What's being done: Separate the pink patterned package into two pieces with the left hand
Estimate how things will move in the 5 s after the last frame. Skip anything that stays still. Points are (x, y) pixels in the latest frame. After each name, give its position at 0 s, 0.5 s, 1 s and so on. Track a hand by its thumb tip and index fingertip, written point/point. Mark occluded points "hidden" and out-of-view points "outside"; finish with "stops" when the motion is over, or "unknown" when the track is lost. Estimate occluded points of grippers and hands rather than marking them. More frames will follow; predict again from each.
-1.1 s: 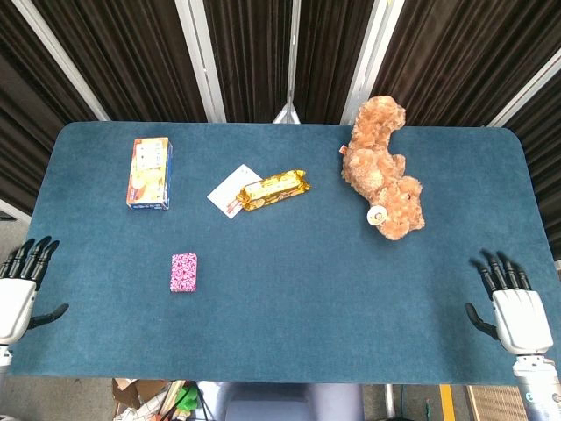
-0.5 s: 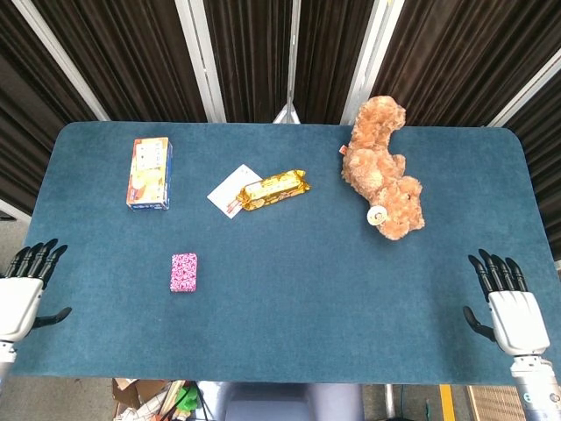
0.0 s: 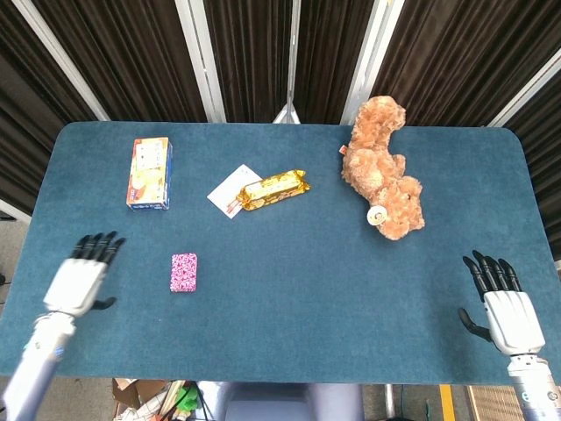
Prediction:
pink patterned card stack: (183, 272) (183, 272) (183, 272) (185, 270) (178, 268) (151, 276) (140, 283) stops
left robot hand: (115, 299)/(124, 239) (161, 299)/(175, 244) (183, 298)/(195, 248) (183, 294)/(194, 248) (174, 289)/(186, 245) (147, 298)/(160, 253) (138, 304)/(150, 254) (148, 302)/(160, 249) (171, 294)/(183, 246) (181, 292)/(193, 246) (184, 290)/(196, 246)

